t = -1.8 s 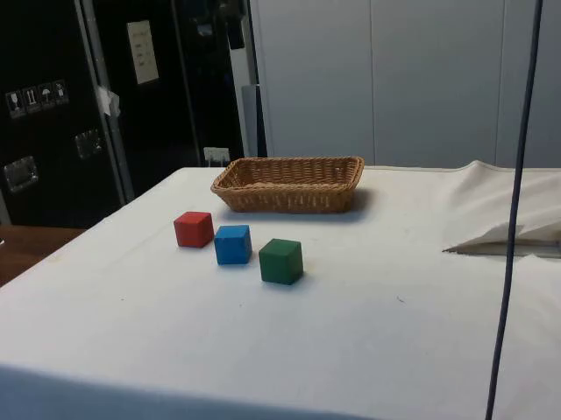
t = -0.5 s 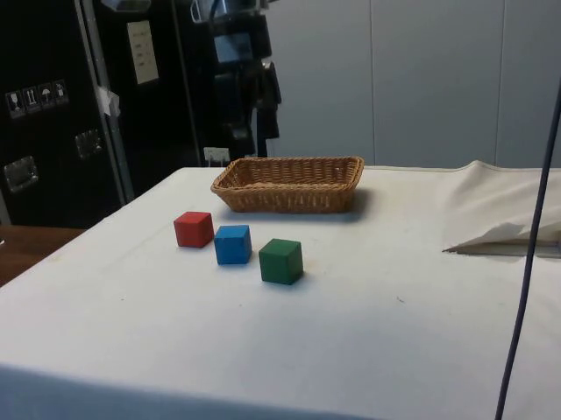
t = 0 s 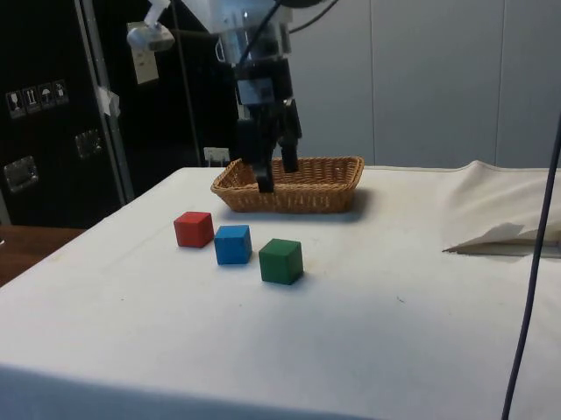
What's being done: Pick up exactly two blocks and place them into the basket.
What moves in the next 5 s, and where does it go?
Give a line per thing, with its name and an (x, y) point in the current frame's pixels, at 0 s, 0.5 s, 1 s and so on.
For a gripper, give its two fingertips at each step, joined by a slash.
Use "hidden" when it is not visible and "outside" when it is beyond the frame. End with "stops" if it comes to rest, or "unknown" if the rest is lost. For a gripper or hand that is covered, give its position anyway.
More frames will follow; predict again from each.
green block: (281, 261) (281, 261) (281, 261) (281, 261) (281, 261) (282, 259) (285, 248) (284, 223) (275, 191) (264, 164) (264, 151)
robot gripper: (266, 190)/(291, 170) (273, 220)/(296, 197) (273, 249)/(295, 221) (272, 262)/(294, 235) (272, 267)/(293, 241) (274, 269)/(292, 246) (276, 259)/(292, 240) (275, 232)/(291, 215) (267, 199)/(283, 184) (255, 171)/(272, 156) (255, 158)/(272, 144)

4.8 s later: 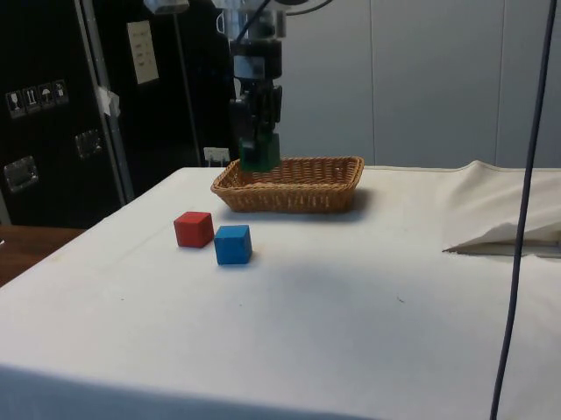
green block: (259, 152) (271, 149) (282, 146) (294, 145) (311, 150) (325, 157) (326, 167) (328, 175) stops
robot gripper: (251, 159)/(267, 145) (263, 156)/(278, 142) (274, 152)/(289, 140) (287, 150)/(301, 139) (305, 156)/(318, 145) (319, 162)/(332, 150) (320, 167)/(333, 151) (319, 170)/(334, 151) (312, 164)/(328, 146) (300, 153)/(317, 135) (285, 147)/(303, 131)

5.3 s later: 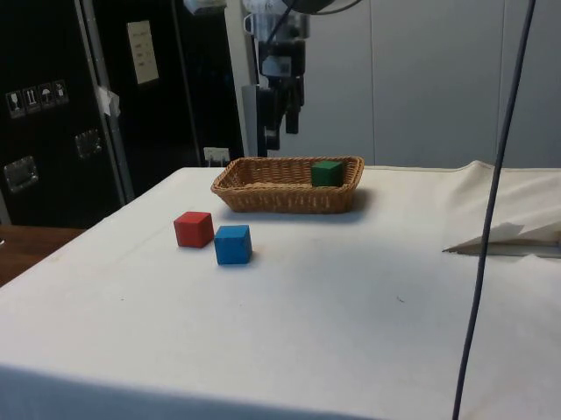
blue block: (233, 244) (233, 244) (233, 244) (233, 244) (233, 244) (233, 244) (233, 244) (234, 243) (233, 239) (230, 220) (224, 193)
robot gripper: (273, 148)/(292, 131) (252, 165)/(273, 147) (231, 184)/(253, 164) (228, 201)/(247, 179) (224, 219)/(241, 195) (221, 236)/(235, 210) (223, 249)/(236, 226) (226, 252)/(236, 233) (225, 247)/(235, 229) (221, 228)/(232, 211) (216, 200)/(227, 185)

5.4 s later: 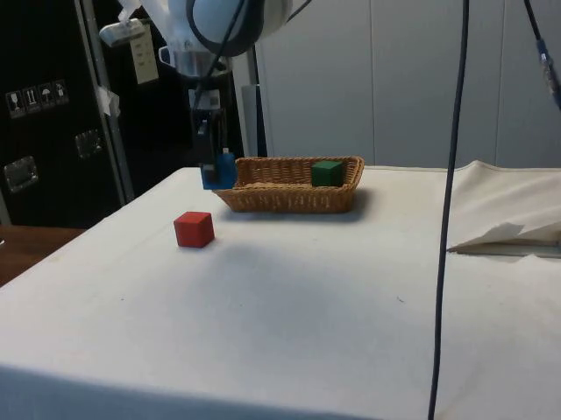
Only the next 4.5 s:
blue block: (219, 171) (224, 161) (237, 156) (251, 151) (262, 158) (268, 171) (269, 180) stops
robot gripper: (211, 178)/(223, 164) (217, 167)/(228, 153) (231, 161)/(241, 148) (245, 157)/(255, 144) (257, 165)/(265, 152) (262, 178)/(270, 165) (262, 186)/(273, 168) (263, 179)/(273, 162) (267, 159)/(276, 144) (269, 150)/(279, 136)

